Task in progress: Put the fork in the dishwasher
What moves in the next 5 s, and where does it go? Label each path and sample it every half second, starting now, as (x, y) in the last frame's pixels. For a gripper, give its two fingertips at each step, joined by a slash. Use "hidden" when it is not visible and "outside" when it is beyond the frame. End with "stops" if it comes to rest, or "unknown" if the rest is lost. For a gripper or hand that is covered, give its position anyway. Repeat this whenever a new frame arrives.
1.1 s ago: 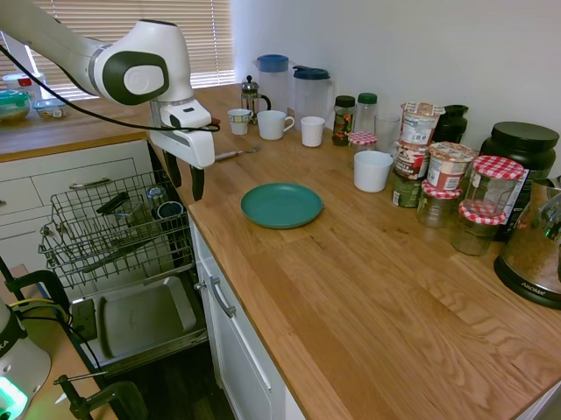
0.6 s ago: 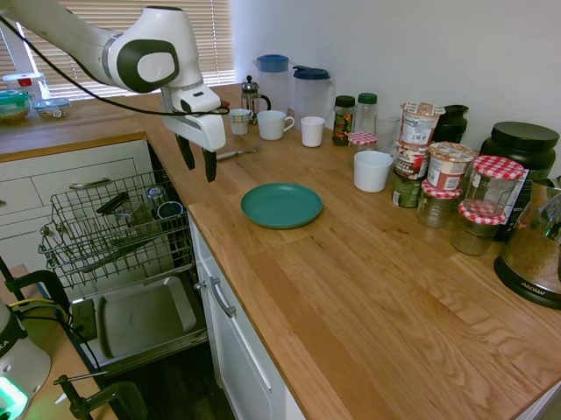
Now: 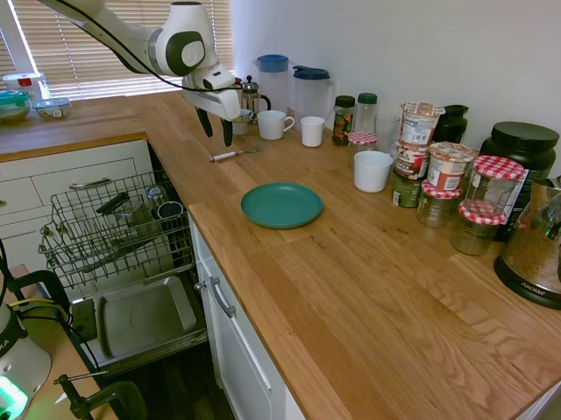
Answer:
white-handled fork: (234, 154) (234, 154) (234, 154) (234, 154) (234, 154) (234, 154) (235, 154) (232, 150) (210, 141) (172, 154) (125, 166)
gripper: (229, 144)/(212, 136) (242, 145)/(227, 138) (246, 152)/(235, 143) (243, 156)/(233, 147) (243, 156)/(233, 148) (243, 156)/(235, 149) (243, 156)/(237, 150) (243, 153)/(240, 150) (213, 139)/(213, 139) (174, 152)/(174, 151) (137, 159)/(137, 159)

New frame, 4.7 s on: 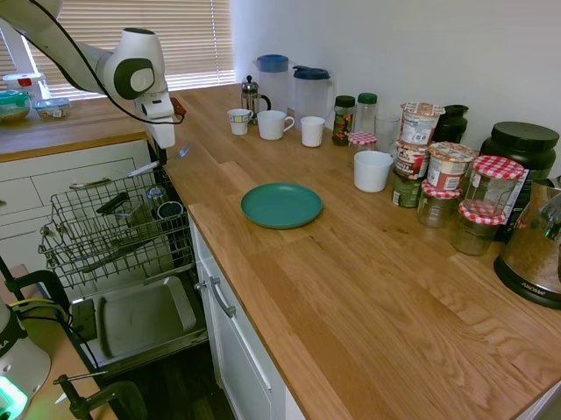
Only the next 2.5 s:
white-handled fork: (157, 164) (99, 171) (73, 208) (92, 229) (104, 239) (110, 243)
gripper: (161, 162)/(161, 161) (104, 168)/(104, 168) (81, 208)/(80, 207) (100, 229)/(100, 228) (111, 239)/(111, 238) (115, 242)/(115, 241)

